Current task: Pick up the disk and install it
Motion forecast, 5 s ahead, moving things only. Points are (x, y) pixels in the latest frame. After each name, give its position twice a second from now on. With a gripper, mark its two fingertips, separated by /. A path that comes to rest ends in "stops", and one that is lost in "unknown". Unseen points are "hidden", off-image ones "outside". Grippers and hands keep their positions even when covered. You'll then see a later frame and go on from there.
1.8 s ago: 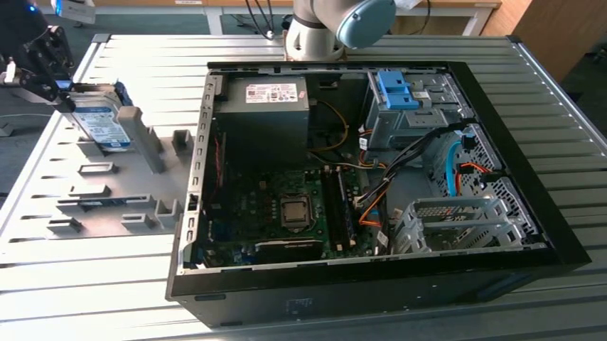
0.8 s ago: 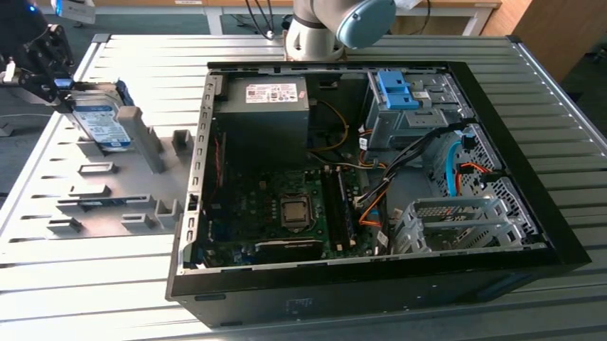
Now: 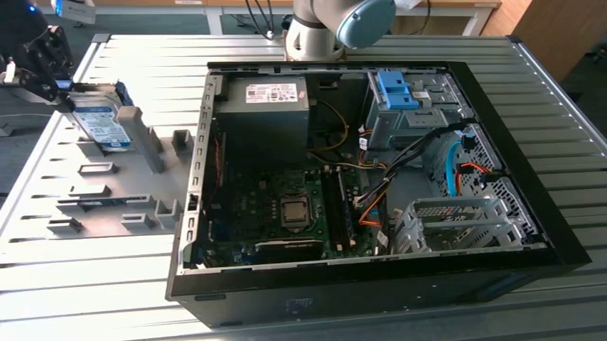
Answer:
hard disk in blue caddy: (104, 117) (103, 114) (101, 111) (99, 107) (97, 103) (94, 100) (92, 96) (89, 91) stops
gripper: (78, 104)/(72, 116) (77, 103)/(71, 115) (74, 98)/(68, 110) (71, 94)/(65, 106) (68, 90)/(62, 102) (65, 86)/(58, 98) (62, 81)/(55, 93) (58, 76)/(51, 88) stops

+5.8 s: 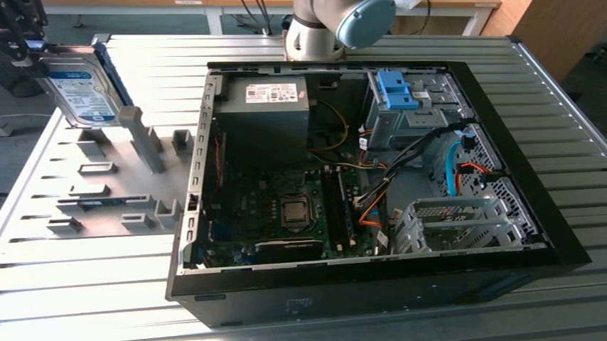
hard disk in blue caddy: (86, 86) (86, 85) (85, 84) (85, 83) (84, 82) (83, 81) (83, 79) (82, 78) (80, 76) (79, 74) (78, 71)
gripper: (55, 70)/(47, 83) (54, 69)/(46, 81) (53, 68)/(46, 80) (52, 67)/(44, 79) (51, 65)/(43, 77) (50, 64)/(43, 76) (50, 63)/(42, 75) (48, 61)/(40, 73) (46, 59)/(38, 71) (45, 56)/(37, 69) (43, 54)/(35, 66)

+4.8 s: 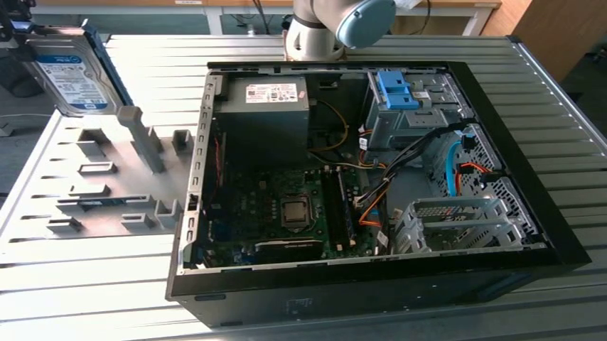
hard disk in blue caddy: (79, 72) (77, 70) (75, 67) (73, 63) (70, 60) (69, 57) (67, 53) (65, 49) (62, 45) (59, 40) (57, 36)
gripper: (44, 55)/(36, 67) (42, 53)/(34, 65) (40, 50)/(32, 62) (37, 45)/(28, 57) (34, 41)/(25, 53) (32, 38)/(23, 50) (29, 33)/(19, 45) (26, 29)/(16, 41) (22, 24)/(13, 36) (19, 19)/(9, 31) (15, 14)/(5, 26)

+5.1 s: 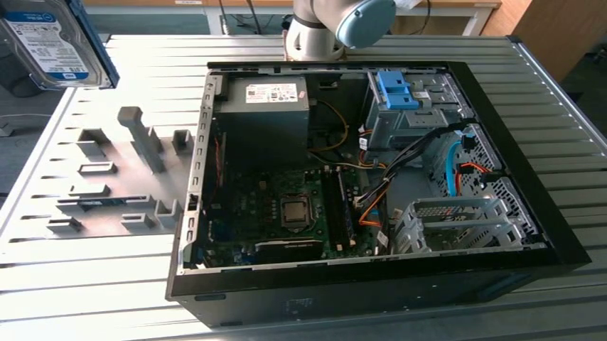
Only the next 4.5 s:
hard disk in blue caddy: (57, 35) (55, 30) (52, 26) (49, 19) (47, 14) (43, 7) (40, 1) stops
gripper: (14, 13)/(4, 25) (10, 7)/outside (6, 1)/outside outside outside outside outside outside stops

